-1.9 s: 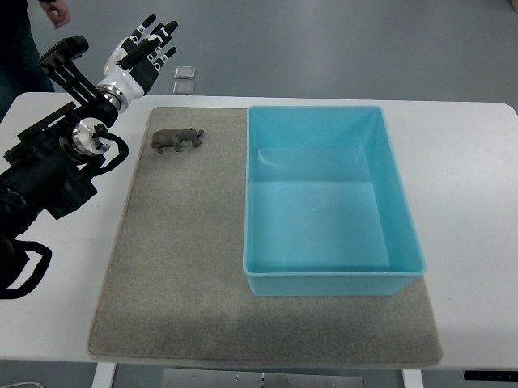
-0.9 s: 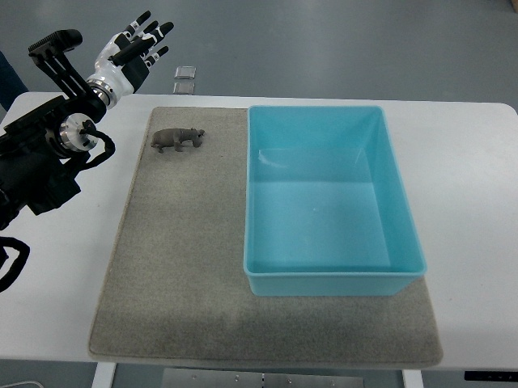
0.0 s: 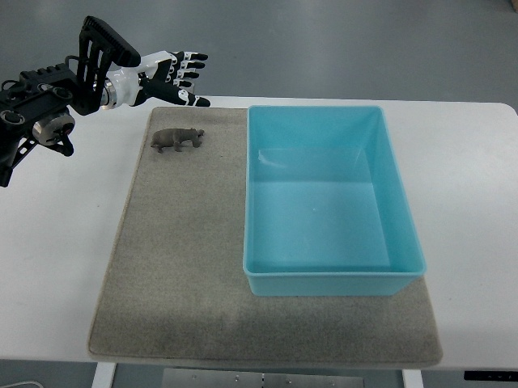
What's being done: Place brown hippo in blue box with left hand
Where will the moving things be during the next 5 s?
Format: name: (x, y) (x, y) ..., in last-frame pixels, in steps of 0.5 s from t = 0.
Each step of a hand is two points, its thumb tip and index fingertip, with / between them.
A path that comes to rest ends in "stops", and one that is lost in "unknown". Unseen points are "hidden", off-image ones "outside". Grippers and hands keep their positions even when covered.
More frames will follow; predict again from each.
brown toy hippo: (176, 140) (176, 140) (176, 140) (176, 140) (176, 140) (176, 140) (176, 141) (183, 131) (198, 111) (214, 93) (259, 106)
black and white robot hand: (208, 103)/(206, 57) (188, 138)/(203, 88) (177, 151)/(200, 104) (166, 164)/(197, 120) (167, 163)/(198, 121) (169, 167)/(201, 125) (171, 165)/(197, 133) (182, 146)/(202, 127) (199, 124)/(216, 109) (217, 103)/(231, 92) (262, 116)/(276, 105)

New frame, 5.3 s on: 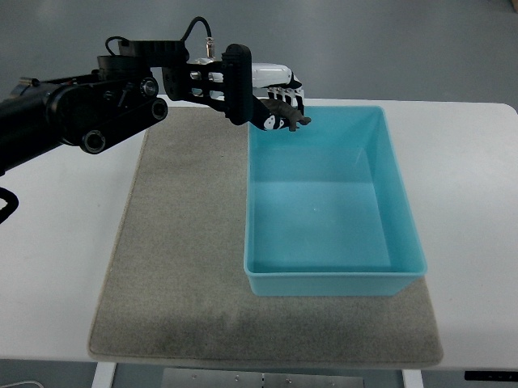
brown toy hippo: (285, 113) (305, 127) (322, 167) (338, 182) (353, 191) stops
black and white robot hand: (288, 123)/(303, 113) (308, 136)/(323, 126) (306, 141)/(333, 115) (281, 126)/(307, 89) (251, 106)/(274, 60) (225, 80)/(227, 33) (199, 53)/(176, 5) (198, 55)/(168, 21) (198, 47)/(169, 21) (197, 37)/(172, 17) (197, 28)/(173, 15)

